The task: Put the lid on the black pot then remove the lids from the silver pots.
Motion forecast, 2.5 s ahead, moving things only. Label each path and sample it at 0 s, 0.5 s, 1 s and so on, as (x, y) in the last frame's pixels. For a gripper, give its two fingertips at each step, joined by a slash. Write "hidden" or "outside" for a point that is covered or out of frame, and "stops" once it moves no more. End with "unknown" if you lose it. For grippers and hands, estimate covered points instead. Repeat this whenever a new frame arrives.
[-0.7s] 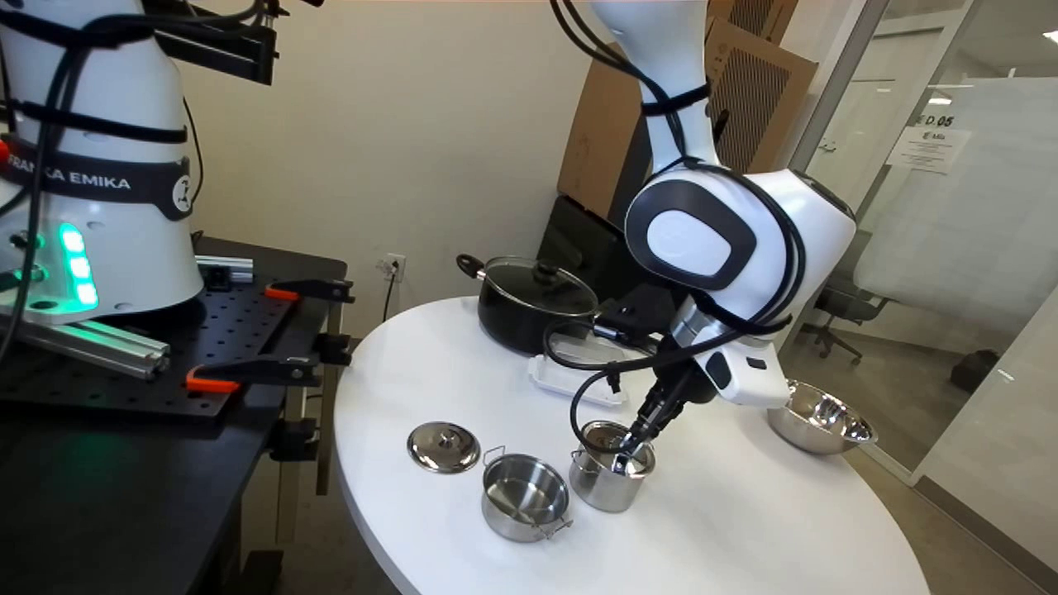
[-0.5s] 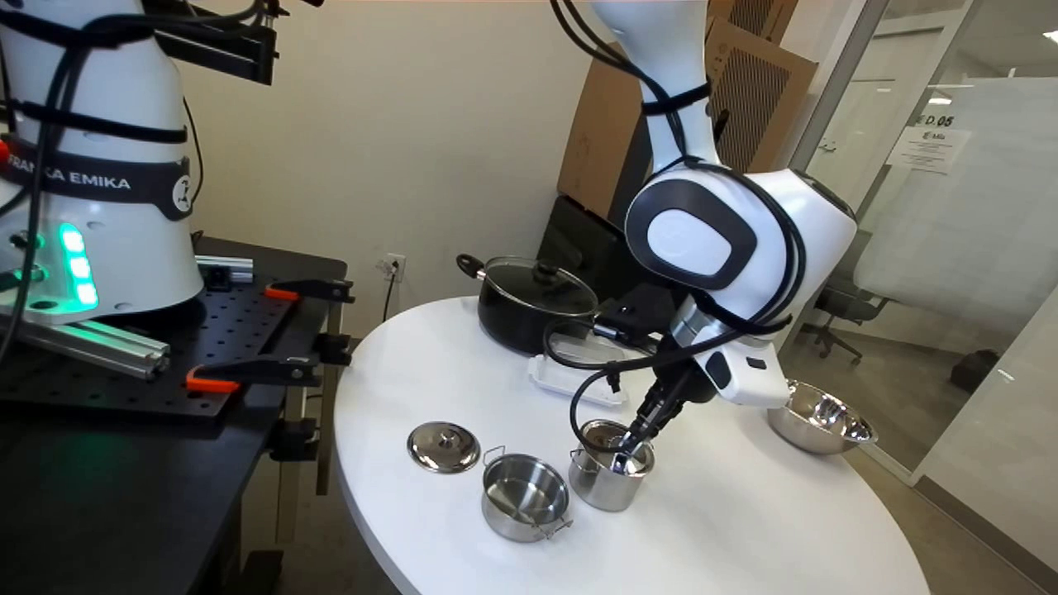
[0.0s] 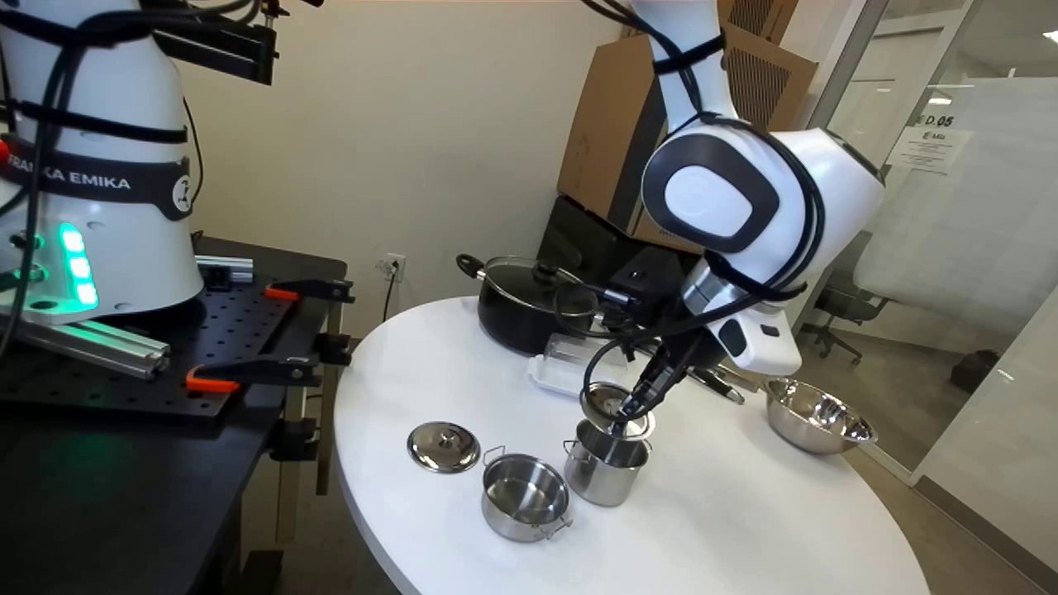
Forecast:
small silver lid: (617, 410) (564, 380) (524, 406) (502, 425) (497, 419) (496, 418)
large silver lid: (443, 446) (443, 446) (443, 446) (413, 456) (393, 463) (393, 463)
gripper: (624, 416)/(625, 415) (578, 381)/(578, 381) (511, 410)/(512, 410) (511, 426)/(511, 425) (500, 407)/(505, 387) (498, 387)/(509, 350)

